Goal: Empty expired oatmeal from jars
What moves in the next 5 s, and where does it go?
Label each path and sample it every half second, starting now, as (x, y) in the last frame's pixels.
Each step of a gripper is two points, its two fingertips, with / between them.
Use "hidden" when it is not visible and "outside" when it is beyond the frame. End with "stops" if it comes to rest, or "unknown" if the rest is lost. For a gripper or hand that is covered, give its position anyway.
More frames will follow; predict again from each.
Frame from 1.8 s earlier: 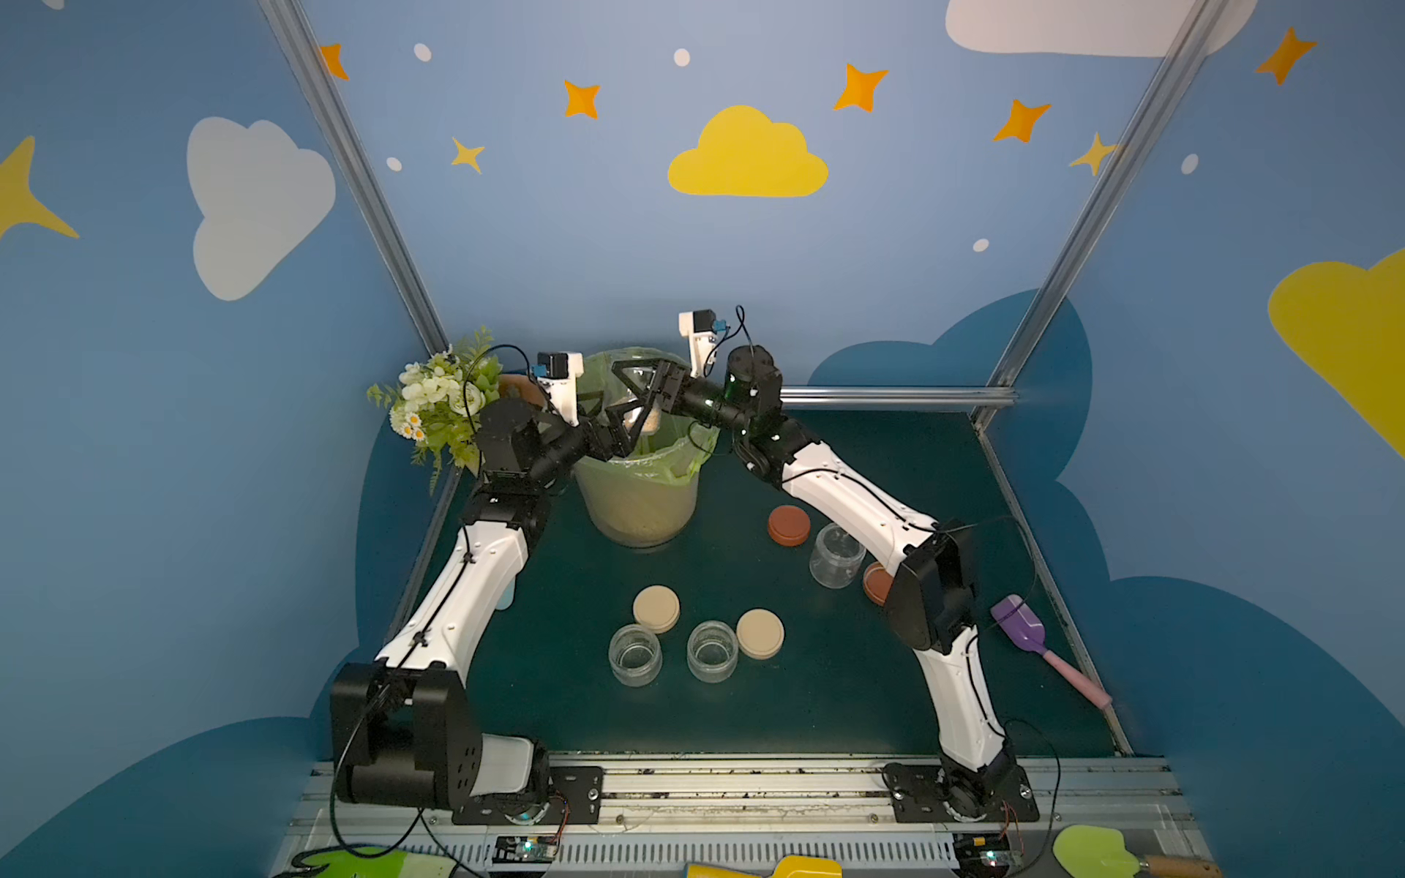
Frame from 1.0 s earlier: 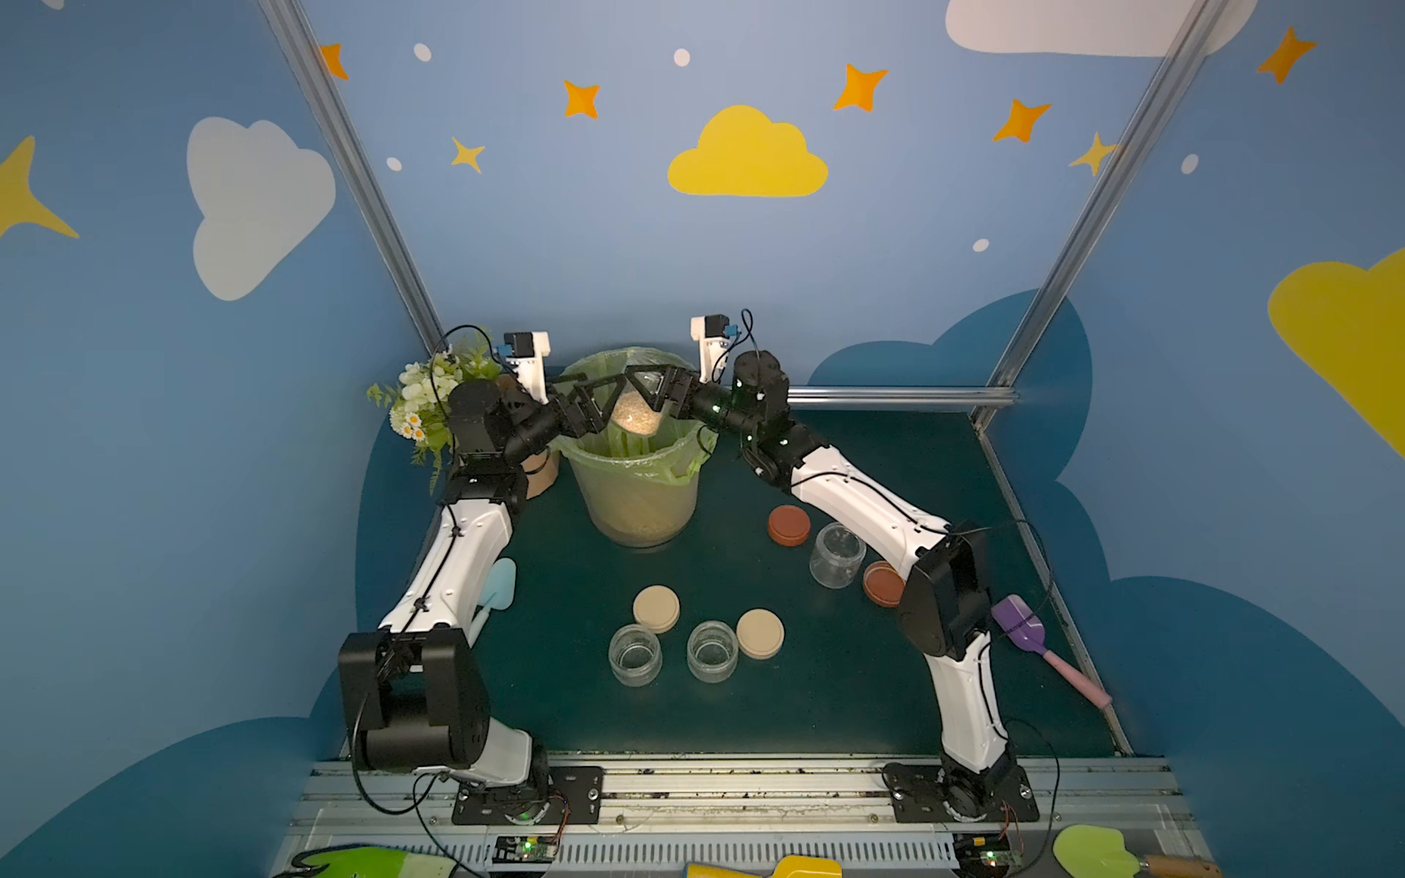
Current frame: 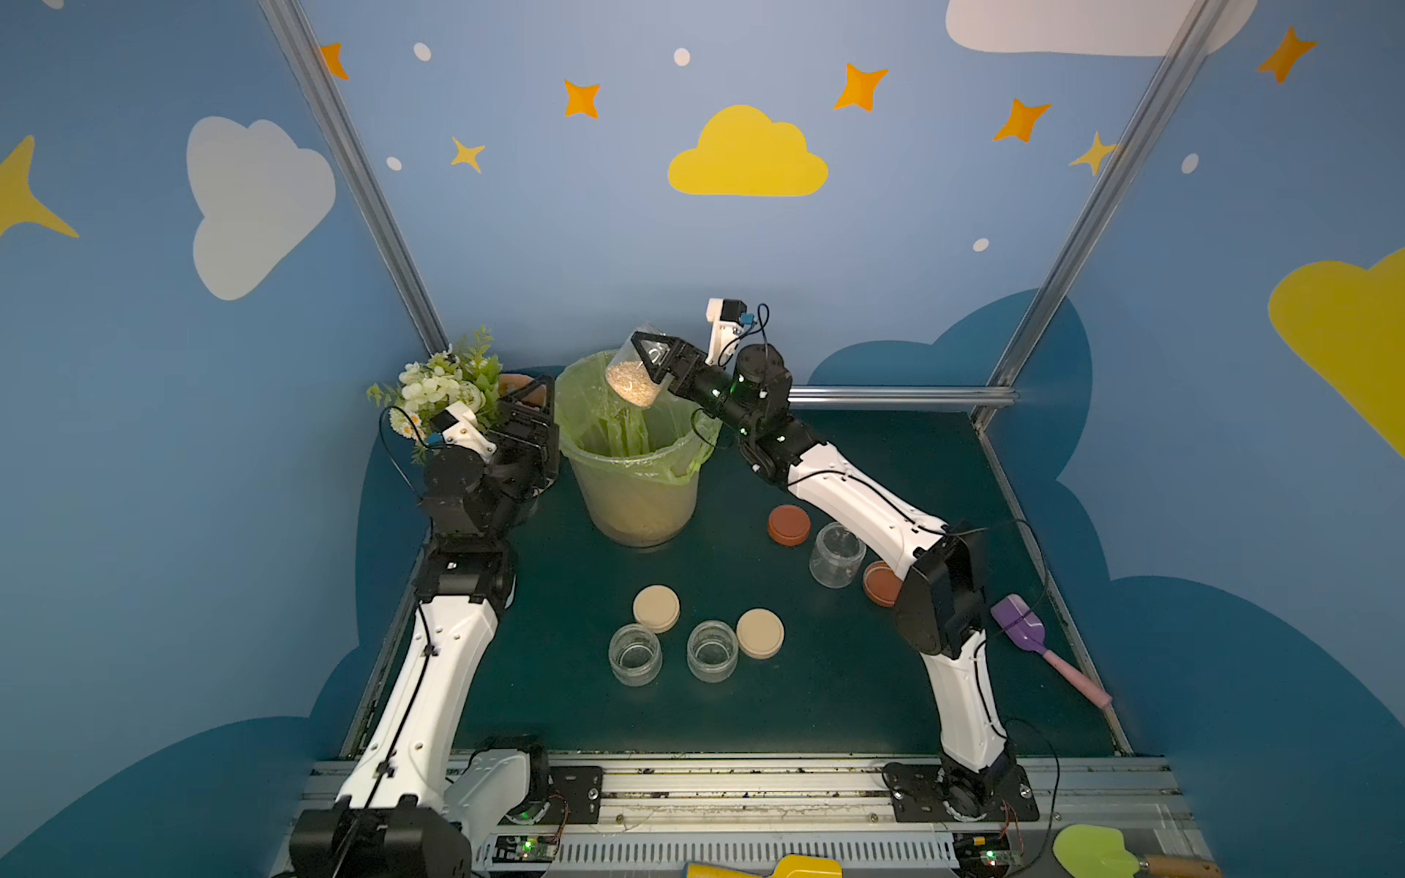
left gripper: (542, 384)/(553, 426) (584, 379)/(607, 424) (603, 366)/(629, 412) (612, 351)/(638, 397) (605, 344)/(635, 397) (609, 337)/(638, 392) (611, 334)/(644, 391) (617, 335)/(648, 393) (622, 332)/(651, 394) stops
right gripper: (634, 331)/(654, 382) (621, 345)/(642, 394) (618, 350)/(640, 399) (619, 351)/(641, 401) (623, 343)/(641, 396) (629, 339)/(647, 392) (633, 336)/(650, 391) (637, 340)/(654, 393) (639, 339)/(655, 392) (641, 349)/(658, 398) (649, 361)/(665, 408)

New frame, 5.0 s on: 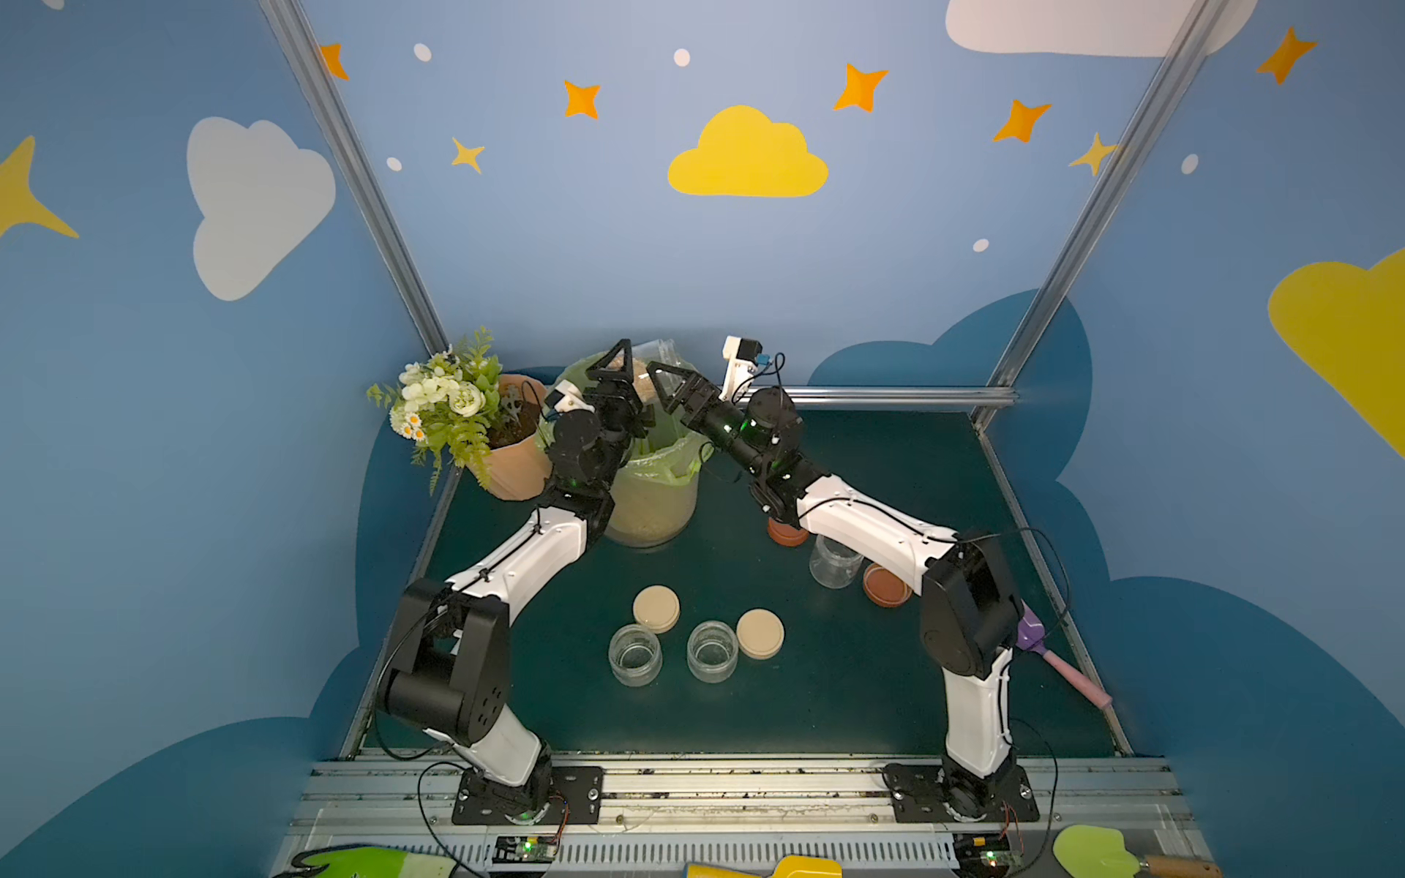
clear oatmeal jar: (650, 373) (637, 375) (620, 396) (629, 412) (646, 413) (662, 420) (645, 416) (660, 412) (724, 411) (788, 410) (806, 403)
left gripper: (628, 340)/(645, 399) (612, 342)/(623, 397) (612, 348)/(612, 397) (639, 372)/(638, 409) (671, 382)/(668, 417) (690, 397)/(684, 433) (669, 386)/(665, 424) (676, 378)/(674, 420) (726, 375)/(722, 423) (775, 371)/(771, 426) (789, 363)/(788, 421)
right gripper: (650, 362)/(665, 408) (689, 358)/(711, 404) (794, 394)/(809, 433) (833, 444)/(847, 483) (845, 475)/(860, 512) (842, 481)/(857, 516) (836, 481)/(851, 516) (834, 470)/(847, 507) (838, 442)/(847, 485) (843, 415)/(847, 463) (829, 406)/(832, 455)

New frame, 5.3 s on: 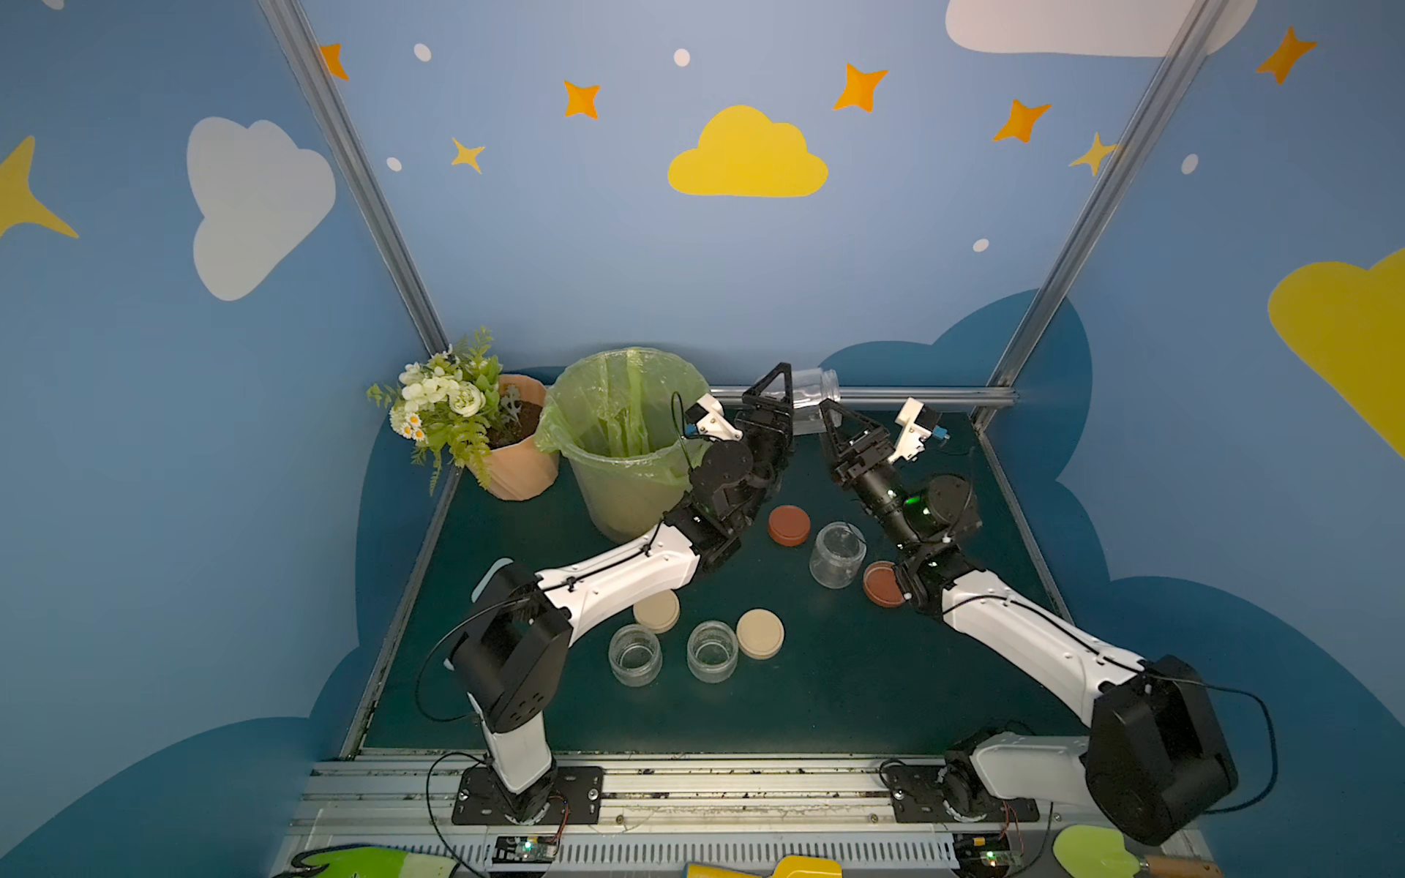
clear oatmeal jar: (806, 402) (812, 406) (810, 406) (795, 424) (768, 471) (746, 512) (734, 532) stops
left gripper: (788, 362)/(788, 419) (797, 369)/(795, 426) (795, 367)/(793, 426) (782, 384)/(777, 439) (722, 444)/(722, 495) (643, 516)/(653, 561) (598, 557)/(615, 600) (591, 564)/(609, 607) (584, 566)/(603, 612) (578, 563)/(600, 609) (546, 551)/(569, 583)
right gripper: (823, 399)/(830, 450) (814, 375)/(825, 435) (806, 373)/(819, 430) (790, 391)/(806, 441) (750, 450)/(768, 490) (720, 503)/(740, 534) (707, 530)/(726, 559) (705, 537)/(722, 566) (706, 538)/(724, 566) (712, 548)/(735, 575) (807, 535)/(824, 569)

